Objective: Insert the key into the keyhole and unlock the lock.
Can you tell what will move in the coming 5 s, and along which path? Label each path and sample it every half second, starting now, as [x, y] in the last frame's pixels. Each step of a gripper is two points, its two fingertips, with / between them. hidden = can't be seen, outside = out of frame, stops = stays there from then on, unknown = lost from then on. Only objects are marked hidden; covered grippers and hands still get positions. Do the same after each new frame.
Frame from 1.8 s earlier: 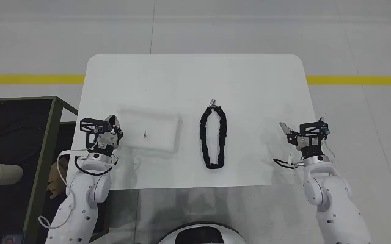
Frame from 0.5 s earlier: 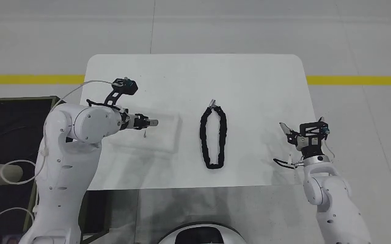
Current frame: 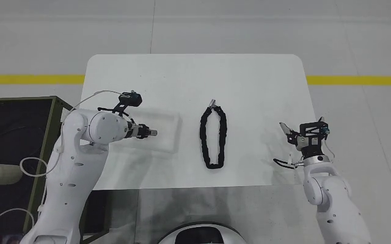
small silver key: hidden [145, 134] [143, 134] [136, 103] [136, 99] stops
robot's left gripper: [129, 129]/[158, 133] [142, 131]/[149, 131] [141, 130]/[142, 130] [132, 100]/[133, 100] [131, 98]/[131, 97] stops
robot's right gripper: [279, 124]/[320, 119] [279, 124]/[320, 119] [279, 124]/[320, 119] [279, 124]/[320, 119] [279, 124]/[320, 119] [219, 128]/[250, 121] [207, 126]/[239, 119] [189, 122]/[220, 125] [193, 116]/[214, 119] [198, 114]/[213, 116] [209, 109]/[210, 110]

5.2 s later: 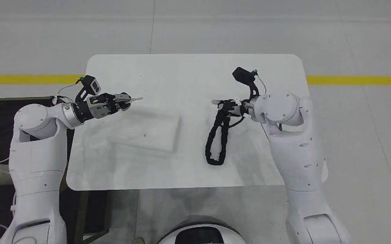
small silver key: [136, 99] [136, 99] [136, 99] [154, 106] [178, 112] [181, 114] [181, 115] [182, 117] [183, 117] [185, 115] [194, 110]
black sleeved chain lock: [218, 132] [217, 129] [212, 123] [212, 127] [203, 135] [202, 136] [201, 136] [200, 136] [200, 136] [201, 137] [206, 133]
robot's left gripper: [131, 98]/[131, 97] [131, 98]/[131, 97] [131, 98]/[131, 97] [156, 102]/[156, 101] [172, 108]/[172, 107] [175, 111]/[175, 111] [176, 113]/[176, 113] [177, 114]/[177, 114] [178, 116]/[178, 115] [182, 114]/[182, 114] [186, 114]/[186, 114]
robot's right gripper: [219, 108]/[219, 109] [218, 109]/[218, 109] [219, 104]/[218, 104] [211, 116]/[211, 116] [205, 120]/[204, 120] [202, 121]/[202, 121] [201, 122]/[201, 122] [197, 123]/[197, 123] [198, 121]/[198, 121] [201, 122]/[201, 122] [209, 116]/[209, 116]

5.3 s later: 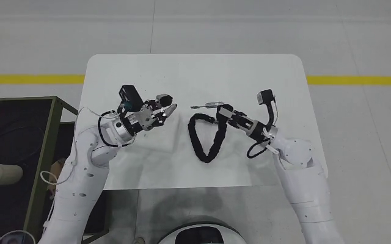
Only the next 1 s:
small silver key: [199, 107] [215, 108] [219, 112]
robot's left gripper: [171, 96]/[177, 106] [156, 95]/[169, 105] [156, 95]/[169, 105]
robot's right gripper: [218, 110]/[218, 110] [226, 111]/[233, 115] [226, 113]/[240, 119]

